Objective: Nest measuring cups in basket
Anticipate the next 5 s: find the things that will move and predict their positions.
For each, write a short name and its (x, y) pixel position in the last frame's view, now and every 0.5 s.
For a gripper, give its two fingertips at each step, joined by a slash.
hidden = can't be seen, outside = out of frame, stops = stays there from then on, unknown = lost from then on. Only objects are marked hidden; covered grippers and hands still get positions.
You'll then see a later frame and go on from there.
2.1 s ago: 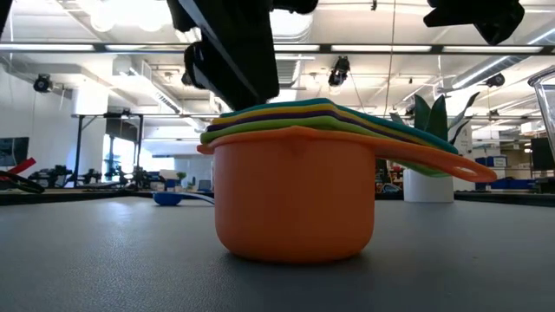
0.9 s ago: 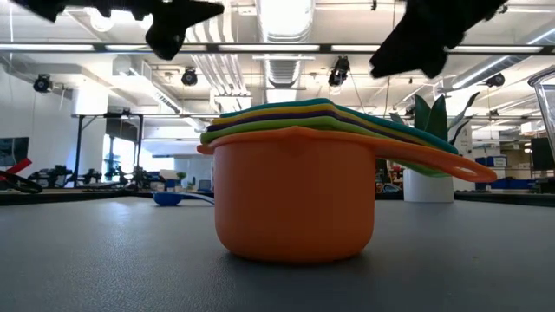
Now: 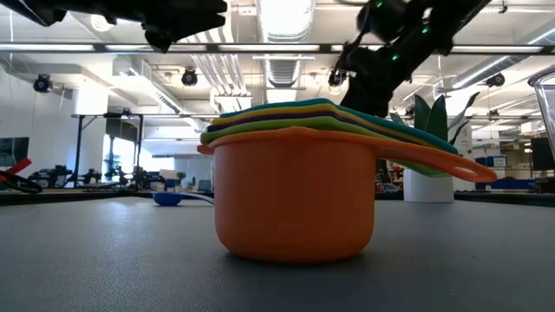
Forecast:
red measuring cup: hidden hidden hidden hidden hidden (305, 34) (298, 53) (298, 69) (307, 77) (312, 89) (315, 104)
robot's left gripper: (223, 21)/(225, 9) (217, 56)/(219, 46) (209, 39)/(208, 27) (202, 23)/(198, 8) (203, 23)/(199, 8) (203, 25)/(200, 9) (208, 37)/(205, 22) stops
robot's right gripper: (331, 117)/(333, 121) (314, 173)/(316, 172) (314, 191)/(314, 189) (313, 193)/(313, 191) (307, 138)/(306, 141) (327, 67)/(319, 78) (335, 67)/(322, 81) (352, 89)/(334, 104) (353, 94)/(335, 109) (370, 113)/(348, 127) (381, 108)/(356, 124)

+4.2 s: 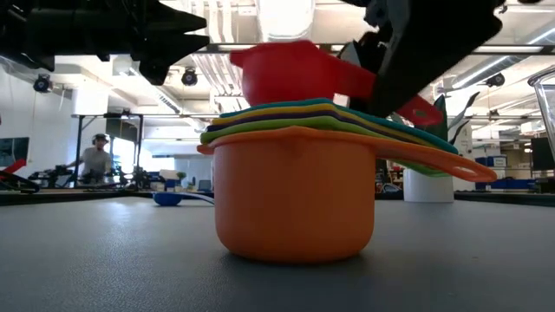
red measuring cup: (310, 80) (313, 95) (316, 110) (318, 125) stops
blue measuring cup: (176, 198) (176, 198) (176, 198) (176, 198) (176, 198) (176, 198) (177, 198) (189, 174) (206, 133) hidden hidden
robot's left gripper: (208, 39)/(205, 25) (208, 40)/(205, 26) (208, 41)/(205, 26) (210, 68)/(209, 57) (174, 135)/(178, 135) (161, 190)/(166, 193) (169, 205)/(174, 209) (177, 197)/(177, 197) (216, 136)/(216, 135) (246, 134)/(246, 134) (262, 128)/(262, 128)
robot's right gripper: (364, 114)/(345, 127) (369, 112)/(348, 126) (386, 104)/(358, 125) (407, 62)/(364, 99) (387, 17)/(356, 54) outside outside/(390, 21) outside/(388, 28) (356, 36)/(349, 57) (317, 56)/(317, 73) (285, 101)/(292, 117)

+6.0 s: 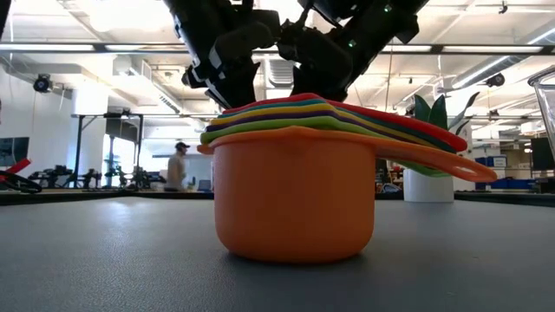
robot's left gripper: (254, 128)/(254, 128) (243, 122)/(245, 121) (223, 71)/(226, 70) (223, 86)/(224, 80) outside outside outside outside outside outside outside
robot's right gripper: (273, 127)/(276, 130) (274, 128)/(277, 130) (288, 122)/(288, 123) (322, 142)/(322, 142) (349, 176)/(339, 177) (330, 216)/(318, 211) (316, 200)/(307, 196) (317, 216)/(307, 212) (321, 209)/(315, 207) (339, 117)/(331, 125) (347, 24)/(331, 47)

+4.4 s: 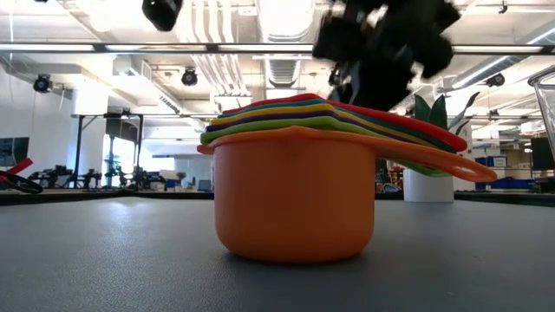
orange measuring cup: (307, 191) (307, 191) (307, 191) (307, 191) (307, 191) (309, 183) (312, 169) (312, 169) (307, 168) (297, 165) (294, 152)
green measuring cup: (307, 172) (307, 172) (307, 172) (307, 172) (307, 172) (311, 165) (317, 153) (317, 153) (311, 152) (301, 149) (299, 136)
purple measuring cup: (309, 157) (309, 157) (309, 157) (309, 157) (309, 157) (314, 152) (323, 143) (323, 143) (317, 142) (306, 140) (304, 128)
yellow measuring cup: (310, 145) (310, 145) (310, 145) (310, 145) (310, 145) (317, 141) (328, 133) (328, 133) (322, 133) (312, 131) (309, 120)
teal measuring cup: (314, 133) (314, 133) (314, 133) (314, 133) (314, 133) (323, 132) (337, 129) (337, 129) (330, 128) (319, 126) (316, 115)
red measuring cup: (318, 125) (318, 125) (318, 125) (318, 125) (318, 125) (329, 124) (346, 124) (346, 124) (339, 123) (327, 120) (324, 109)
blue measuring cup: hidden hidden (310, 50) (316, 94) (324, 114) (337, 118) (357, 123) (357, 123) (357, 123) hidden hidden
robot's left gripper: outside outside outside outside outside outside (199, 5)/outside stops
robot's right gripper: (335, 141)/(328, 146) (343, 18)/(328, 41) (352, 72)/(333, 91) (377, 81)/(354, 101) (398, 73)/(357, 108) (422, 152)/(359, 174) (412, 107)/(352, 145) (408, 181)/(349, 194) (422, 260)/(364, 244) (394, 230)/(373, 226) (398, 218)/(377, 215)

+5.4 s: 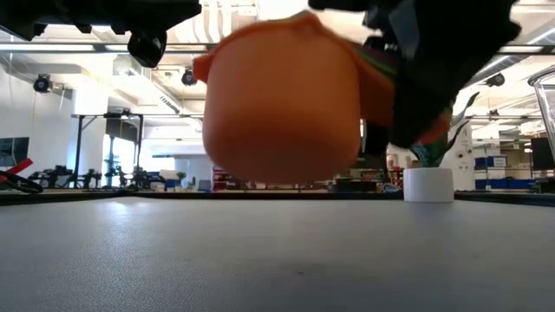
orange measuring cup: (298, 103) (309, 115) (324, 133) (339, 151) (354, 169) (357, 169) (369, 169) (373, 170) (373, 170) (385, 169) (400, 168)
green measuring cup: (302, 89) (305, 104) hidden hidden hidden hidden hidden hidden hidden hidden (383, 163)
purple measuring cup: (306, 83) (304, 97) hidden hidden hidden hidden hidden hidden hidden hidden hidden
yellow measuring cup: (310, 78) (303, 90) (314, 108) (326, 125) (337, 143) (337, 143) hidden hidden hidden hidden hidden
teal measuring cup: (317, 74) (304, 84) (314, 101) (324, 118) (334, 135) (337, 136) (349, 137) (353, 137) hidden hidden hidden
red measuring cup: (323, 69) (305, 78) (313, 95) (321, 112) (330, 128) (333, 128) (345, 129) (349, 129) (350, 129) hidden hidden
robot's left gripper: (199, 6)/(198, 1) (200, 7)/(198, 2) (200, 7)/(198, 2) (200, 7)/(198, 2) (200, 4)/outside (228, 13)/(229, 9) (238, 58)/(238, 53) (254, 64)/(251, 50) (289, 102)/(278, 63) (316, 157)/(307, 118) (343, 166)/(337, 123)
robot's right gripper: (386, 146)/(367, 152) (386, 127)/(369, 134) (410, 163)/(397, 165) (422, 169)/(407, 172) (419, 169)/(404, 171) (419, 169)/(402, 172) (428, 181)/(407, 183) (426, 178)/(399, 182) stops

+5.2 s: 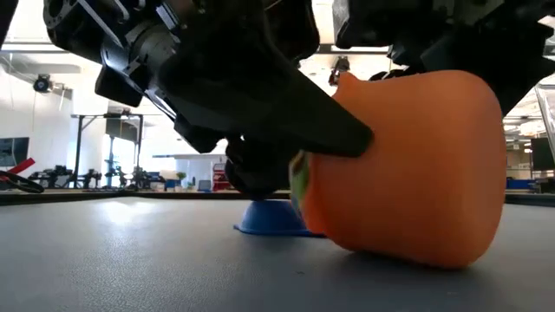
orange measuring cup: (406, 167) (403, 136) (256, 139) (189, 172) (174, 172) (169, 189) stops
green measuring cup: (383, 163) (383, 132) (250, 131) (186, 164) (174, 162) (171, 178) stops
purple measuring cup: hidden (399, 133) hidden (186, 157) (175, 156) (173, 171) stops
yellow measuring cup: hidden (387, 133) hidden (186, 151) (176, 150) (174, 166) stops
teal measuring cup: hidden (376, 133) hidden (188, 146) (179, 145) (179, 161) stops
red measuring cup: hidden (366, 132) hidden (189, 140) (183, 139) (185, 155) stops
blue measuring cup: (297, 220) (308, 220) (316, 220) (350, 222) stops
robot's left gripper: (370, 183)/(369, 152) (386, 124)/(386, 114) (229, 149)/(226, 151) (142, 180)/(136, 184) (142, 166)/(125, 173) (168, 133)/(135, 143) (180, 55)/(158, 48) outside outside outside outside
robot's right gripper: (426, 181)/(399, 184) (424, 88)/(398, 106) outside outside outside outside outside/(381, 10) outside outside/(349, 25) (348, 66)/(340, 85) (300, 168)/(297, 169)

